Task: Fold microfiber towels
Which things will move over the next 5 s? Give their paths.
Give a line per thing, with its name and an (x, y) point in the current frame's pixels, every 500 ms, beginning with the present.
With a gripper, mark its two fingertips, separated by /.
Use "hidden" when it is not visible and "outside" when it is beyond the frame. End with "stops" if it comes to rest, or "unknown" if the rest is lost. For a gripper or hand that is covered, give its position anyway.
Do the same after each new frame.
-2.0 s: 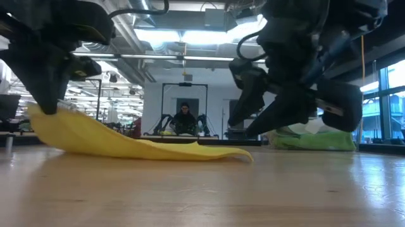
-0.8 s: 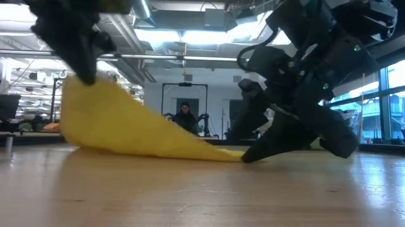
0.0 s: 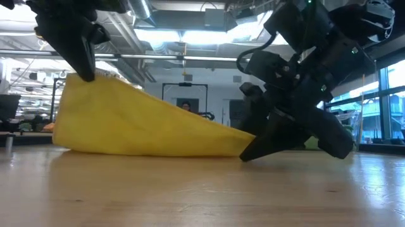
yellow microfiber towel: (133, 124) (132, 120) (142, 117) (146, 126) (142, 132) (139, 133) (135, 138) (136, 144) stops
robot's left gripper: (91, 82)/(91, 82) (63, 77)/(63, 77) (97, 78)/(97, 78) (93, 108)/(93, 108) (96, 114)/(96, 114) (92, 118)/(92, 118) (91, 117)/(92, 120) (91, 114)/(92, 119) (107, 118)/(106, 123) (95, 134)/(90, 140) (77, 145)/(68, 154)
robot's right gripper: (243, 160)/(232, 146) (243, 146)/(242, 145) (213, 107)/(213, 107) (202, 95)/(202, 95) (190, 115)/(190, 114) (193, 123)/(193, 122) (193, 123)/(193, 122) (193, 124)/(193, 120) (195, 118)/(194, 114) (203, 129)/(200, 126) (209, 139)/(205, 136)

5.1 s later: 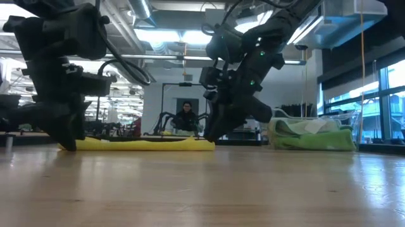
yellow microfiber towel: (137, 145) (136, 145) (135, 145) (134, 145) (133, 144) (132, 141) (130, 138) (130, 137) (130, 137) (133, 138) (137, 140)
robot's left gripper: (78, 145)/(69, 154) (81, 134)/(71, 144) (68, 141)/(57, 150) (69, 142)/(61, 150) (67, 146)/(66, 146) (88, 128)/(88, 128) (89, 120)/(89, 120) (94, 117)/(94, 117) (101, 115)/(101, 115) (106, 113)/(106, 113) (105, 106)/(105, 106)
robot's right gripper: (210, 140)/(206, 137) (209, 139)/(202, 135) (205, 138)/(198, 137) (207, 151)/(199, 150) (190, 138)/(182, 137) (153, 94)/(149, 93) (106, 111)/(111, 101) (100, 119)/(107, 107) (104, 125)/(109, 115) (102, 124)/(104, 119) (109, 132)/(109, 132)

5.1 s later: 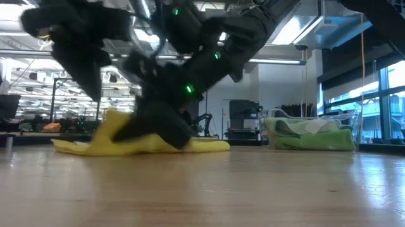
yellow microfiber towel: (138, 140) (146, 131) (164, 130) (179, 125) (188, 126) (194, 131) (195, 131) (201, 128) (208, 125) (214, 123) (218, 121)
robot's left gripper: (100, 103)/(100, 103) (105, 64)/(105, 64) (101, 62)/(101, 62) (107, 61)/(107, 61) (128, 101)/(127, 99) (154, 101)/(154, 93) (189, 119)/(191, 114) (188, 127)/(187, 119) (183, 132)/(182, 125) (181, 132)/(181, 130) (182, 130)/(182, 129)
robot's right gripper: (113, 138)/(113, 137) (129, 125)/(129, 124) (167, 120)/(167, 120) (176, 107)/(176, 107) (186, 104)/(186, 104) (200, 115)/(200, 115) (199, 110)/(199, 110) (207, 111)/(206, 111) (213, 98)/(213, 97) (217, 96)/(217, 96) (218, 91)/(218, 91)

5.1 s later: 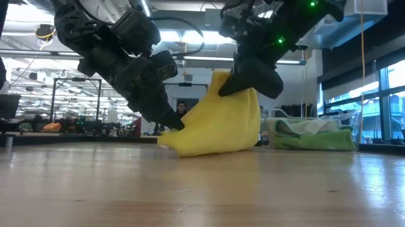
yellow microfiber towel: (219, 121) (225, 123) (228, 127) (230, 132) (237, 142) (235, 143) (232, 143) (230, 143) (227, 143) (224, 144) (220, 142)
robot's left gripper: (182, 130)/(182, 130) (200, 113)/(200, 113) (196, 112)/(196, 112) (197, 121)/(197, 122) (198, 125)/(198, 126) (198, 128)/(198, 129) (195, 148)/(194, 148) (182, 152)/(182, 152) (182, 152)/(182, 152) (185, 151)/(185, 152) (183, 126)/(183, 127)
robot's right gripper: (220, 94)/(220, 93) (235, 98)/(235, 97) (240, 105)/(241, 105) (239, 115)/(239, 115) (245, 142)/(246, 141) (241, 143)/(242, 142) (240, 139)/(243, 131) (236, 114)/(237, 106) (249, 152)/(243, 141) (242, 154)/(237, 144) (239, 152)/(238, 152)

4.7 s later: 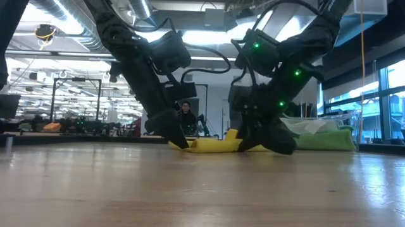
yellow microfiber towel: (223, 144) (218, 141) (218, 122) (257, 90) (287, 78) (296, 89) (286, 80) (285, 80) (283, 80) (283, 79) (276, 79)
robot's left gripper: (185, 151)/(185, 152) (185, 105)/(185, 105) (167, 77)/(167, 77) (152, 81)/(152, 81) (156, 77)/(156, 78) (188, 52)/(188, 52) (239, 45)/(244, 45) (273, 52)/(282, 51) (266, 60)/(275, 62) (271, 58)/(281, 59) (266, 61)/(276, 62)
robot's right gripper: (240, 153)/(237, 145) (234, 143)/(234, 143) (226, 102)/(226, 102) (251, 66)/(251, 66) (282, 61)/(282, 61) (289, 74)/(289, 74) (286, 62)/(286, 62) (283, 62)/(283, 62) (280, 61)/(280, 61) (278, 60)/(278, 60) (272, 58)/(272, 58)

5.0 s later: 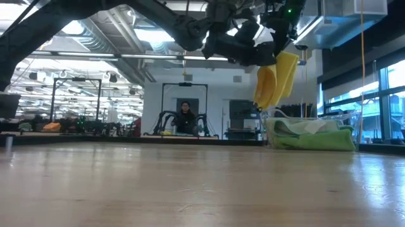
yellow microfiber towel: (276, 79) (277, 80) (286, 83) (278, 88) (277, 86) (284, 83) (290, 89) (298, 96) (305, 103) (306, 108) (309, 110)
robot's left gripper: (266, 61)/(276, 62) (263, 72)/(268, 74) (266, 72)/(266, 72) (262, 64)/(262, 64) (257, 65)/(257, 65) (263, 58)/(263, 58) (272, 77)/(273, 77) (273, 82)/(273, 82) (285, 95)/(285, 96) (280, 103)/(280, 103) (286, 108)/(286, 108)
robot's right gripper: (272, 58)/(272, 58) (275, 59)/(275, 59) (291, 62)/(291, 62) (304, 85)/(304, 85) (300, 88)/(300, 87) (309, 69)/(309, 69) (315, 70)/(315, 70) (319, 82)/(320, 81) (341, 89)/(341, 89) (346, 109)/(345, 109) (348, 105)/(348, 105)

